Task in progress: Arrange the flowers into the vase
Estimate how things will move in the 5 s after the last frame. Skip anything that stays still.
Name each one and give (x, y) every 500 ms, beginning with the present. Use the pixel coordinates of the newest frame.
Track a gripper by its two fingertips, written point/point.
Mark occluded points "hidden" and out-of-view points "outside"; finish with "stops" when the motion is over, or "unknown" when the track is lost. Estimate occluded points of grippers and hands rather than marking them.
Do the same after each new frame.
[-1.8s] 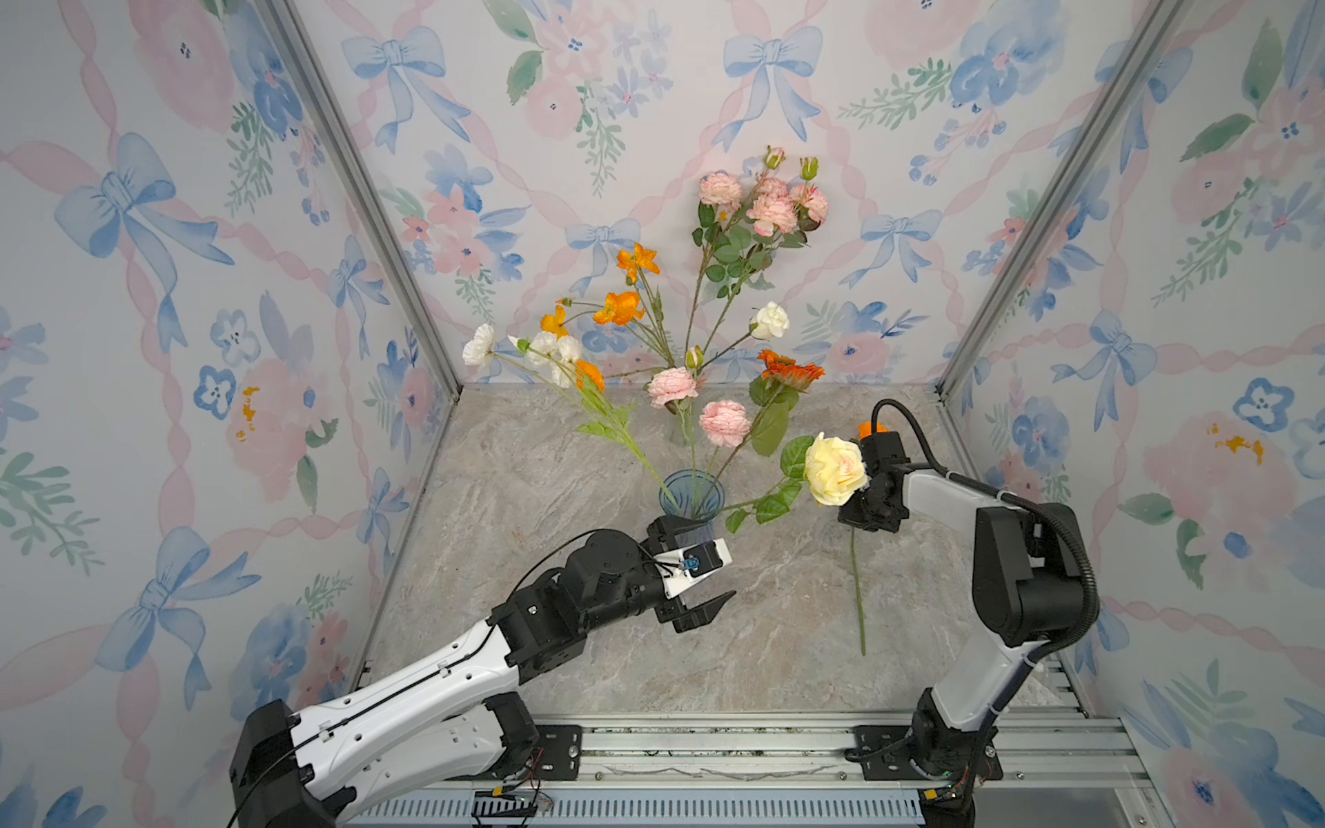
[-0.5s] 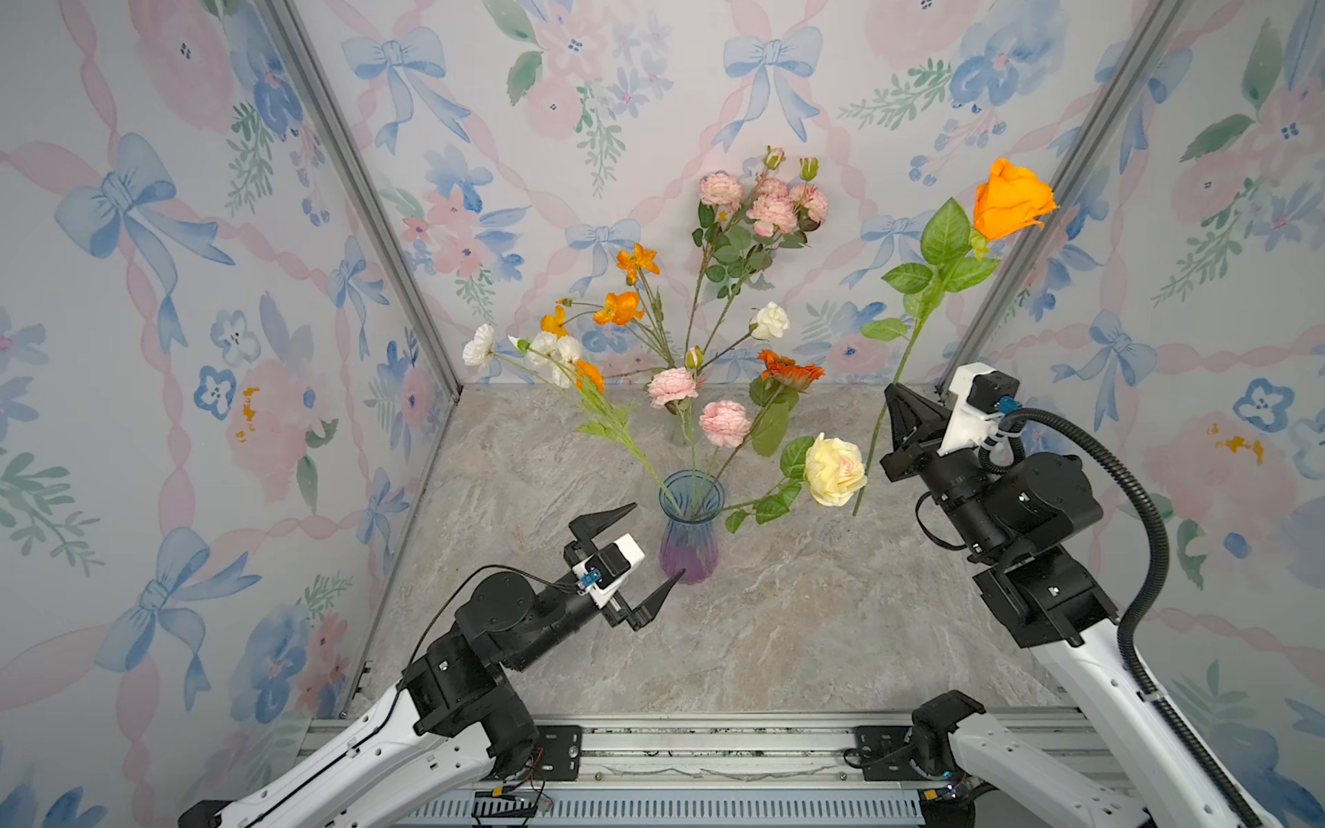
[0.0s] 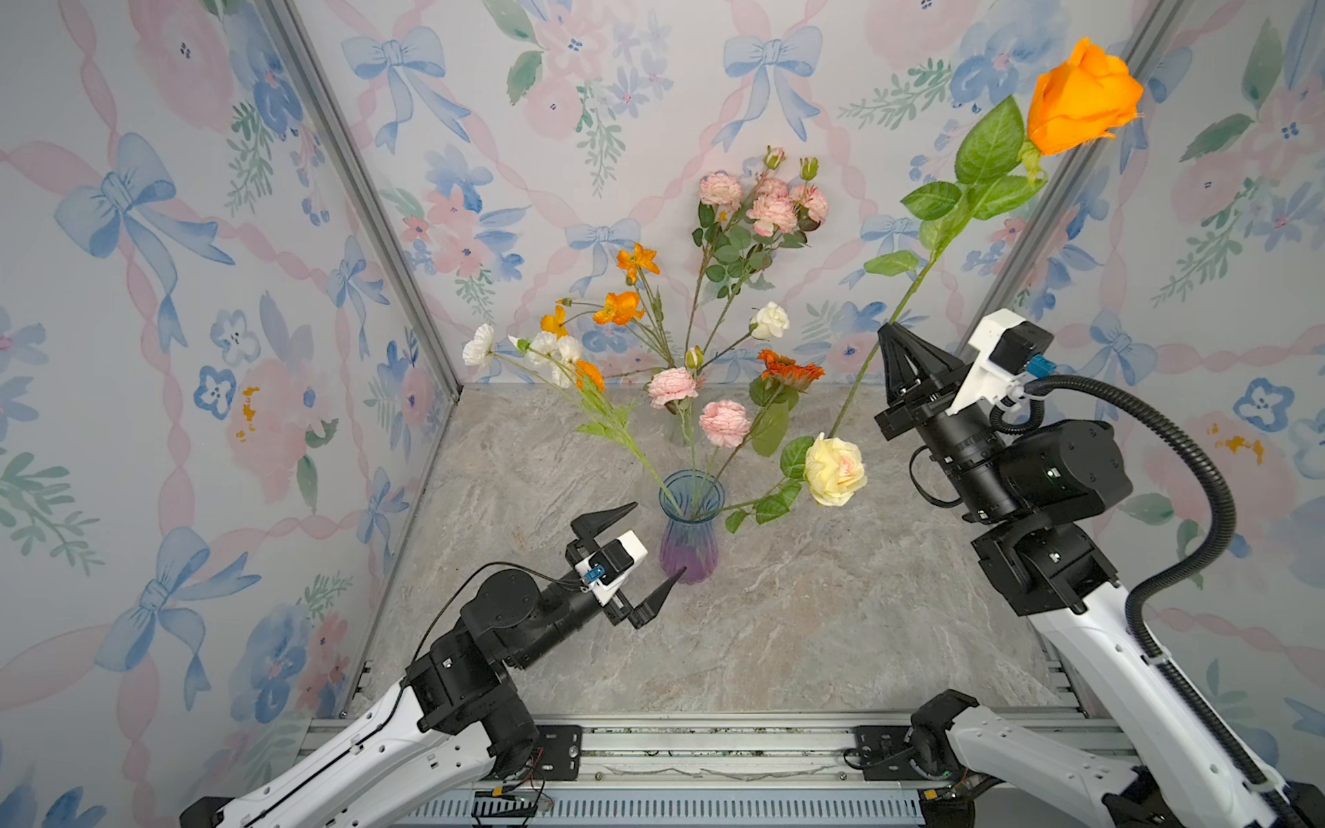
orange rose: (992, 215) (925, 211) (851, 232) (810, 223) (772, 216) (739, 234) (702, 287) (665, 339) (653, 394) (638, 421) (627, 424)
pale yellow rose: (789, 486) (789, 486) (778, 493) (772, 502) (768, 507) (764, 509) (753, 514) (742, 520) (737, 522) (733, 525) (719, 529)
robot's left gripper: (638, 506)/(683, 566) (637, 505)/(683, 565) (637, 506)/(683, 565) (636, 505)/(682, 564) (634, 504)/(680, 563) (611, 511)/(661, 568) (610, 514)/(660, 570) (615, 513)/(664, 569) stops
robot's right gripper: (883, 328)/(885, 327) (830, 319)/(831, 318) (774, 335)/(775, 335) (729, 357)/(730, 356) (752, 321)/(753, 319) (676, 371)/(678, 369) (640, 406)/(642, 405) (668, 422)/(670, 420) (671, 460)/(673, 457) (690, 487)/(702, 461) (720, 541)/(757, 499)

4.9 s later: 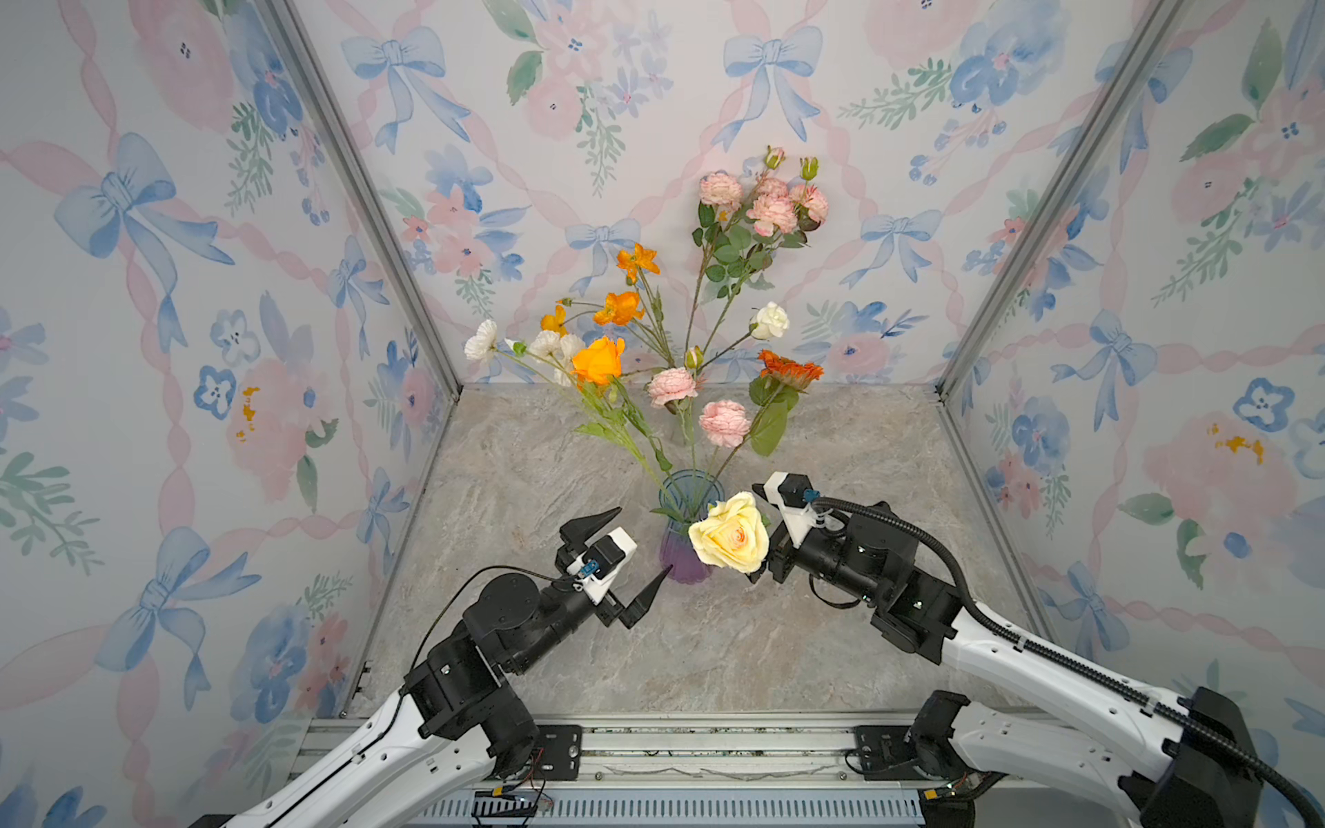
orange rose: (627, 424) (627, 424) (627, 424) (624, 423) (622, 427) (645, 426) (708, 394) (797, 329) (879, 286) (946, 300) (918, 313)
blue and purple glass vase: (689, 526) (689, 526) (689, 526) (687, 525) (693, 530) (724, 538) (782, 525) (843, 482) (888, 444) (894, 436) (877, 436)
pale yellow rose: (716, 530) (728, 525) (727, 525) (721, 523) (724, 523) (754, 532) (798, 502) (873, 451) (903, 383) (901, 363) (869, 376)
white flower sprig: (576, 408) (576, 408) (576, 408) (572, 408) (574, 414) (596, 414) (655, 385) (745, 313) (829, 264) (949, 287) (938, 303)
stem with two pink blooms: (698, 428) (698, 428) (698, 428) (694, 427) (695, 431) (723, 431) (795, 405) (893, 360) (972, 335) (980, 351) (948, 361)
red-orange gerbera: (764, 424) (764, 424) (764, 424) (759, 422) (758, 423) (788, 418) (870, 390) (994, 367) (1078, 361) (1059, 368) (1011, 371)
robot's left gripper: (622, 511)/(669, 564) (636, 516)/(679, 571) (636, 515)/(679, 570) (637, 516)/(679, 570) (637, 516)/(680, 572) (628, 517)/(672, 577) (643, 518)/(684, 582) (698, 505)/(727, 569) (736, 479)/(760, 547) (729, 479)/(754, 543) (717, 470)/(744, 531)
robot's right gripper: (717, 534)/(752, 489) (696, 563)/(730, 521) (673, 539)/(709, 500) (663, 522)/(700, 484) (667, 520)/(692, 494) (697, 537)/(722, 509) (752, 517)/(782, 491) (838, 450)/(882, 434) (874, 411)/(919, 408) (900, 405)/(941, 410) (866, 417)/(902, 419)

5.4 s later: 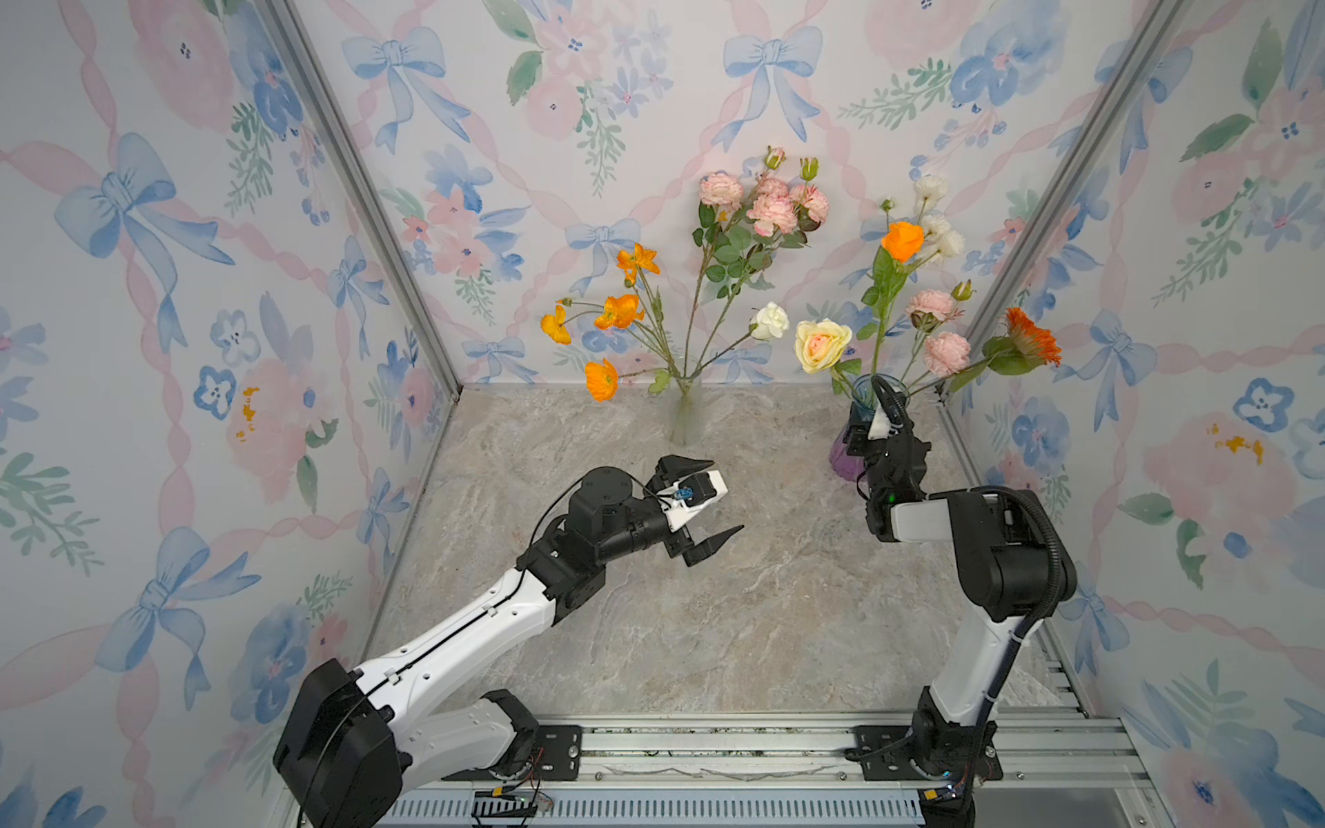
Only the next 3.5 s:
robot's left gripper: (712, 466)/(739, 526) (714, 467)/(740, 527) (715, 468)/(741, 529) (712, 464)/(739, 526) (691, 451)/(728, 507) (549, 529)/(604, 533) (512, 515)/(565, 509) (508, 508)/(561, 501)
robot's right gripper: (854, 403)/(889, 405) (853, 402)/(887, 404) (851, 397)/(903, 402) (849, 437)/(902, 442) (863, 470)/(921, 476) (892, 530)/(947, 544) (874, 521)/(927, 529) (846, 494)/(894, 494)

